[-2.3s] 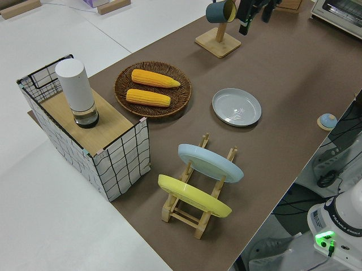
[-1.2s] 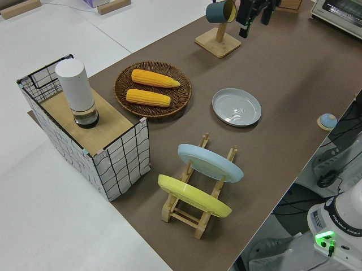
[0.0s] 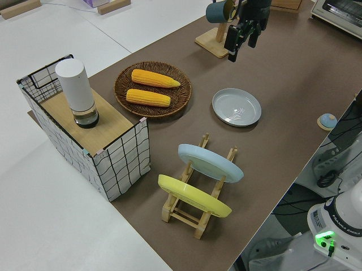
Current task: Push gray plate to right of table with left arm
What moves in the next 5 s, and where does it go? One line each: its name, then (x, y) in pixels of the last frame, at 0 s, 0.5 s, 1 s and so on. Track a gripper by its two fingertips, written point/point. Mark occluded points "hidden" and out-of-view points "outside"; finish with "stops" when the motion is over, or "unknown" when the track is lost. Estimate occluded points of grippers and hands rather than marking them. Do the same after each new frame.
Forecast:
gray plate: (237, 107) (237, 107) (237, 107) (237, 107) (237, 107) (237, 107) (237, 107) (236, 108) (236, 108) (241, 103) (247, 97)
black robot gripper: (232, 60)/(251, 46) (226, 76)/(244, 62) (223, 92)/(240, 77) (220, 107)/(237, 93) (219, 114)/(235, 100) (216, 122)/(232, 108) (216, 126)/(229, 114) (219, 124)/(227, 116) (222, 121)/(225, 118) (228, 117)/(230, 114) (236, 111)/(238, 109)

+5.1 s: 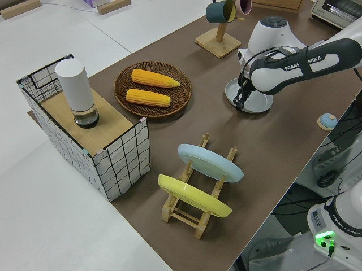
gray plate: (249, 95) (260, 89) (269, 82) (276, 74) (283, 66) (287, 61) (288, 58) (290, 56) stops
black robot gripper: (238, 110)/(240, 107) (251, 104)/(253, 101) (262, 97)/(264, 94) (270, 88)/(272, 86) (279, 80)/(281, 78) (283, 77)/(287, 72) (285, 77)/(291, 69) (287, 78)/(296, 66) (284, 73)/(293, 60) (280, 67)/(290, 55) (275, 62)/(287, 49)

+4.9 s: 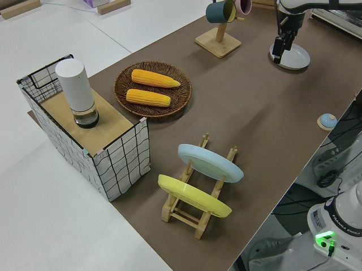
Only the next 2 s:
black robot gripper: (277, 63)/(288, 50) (266, 58)/(281, 45) (256, 53)/(274, 40) (235, 48)/(257, 35) (223, 46)/(247, 32)

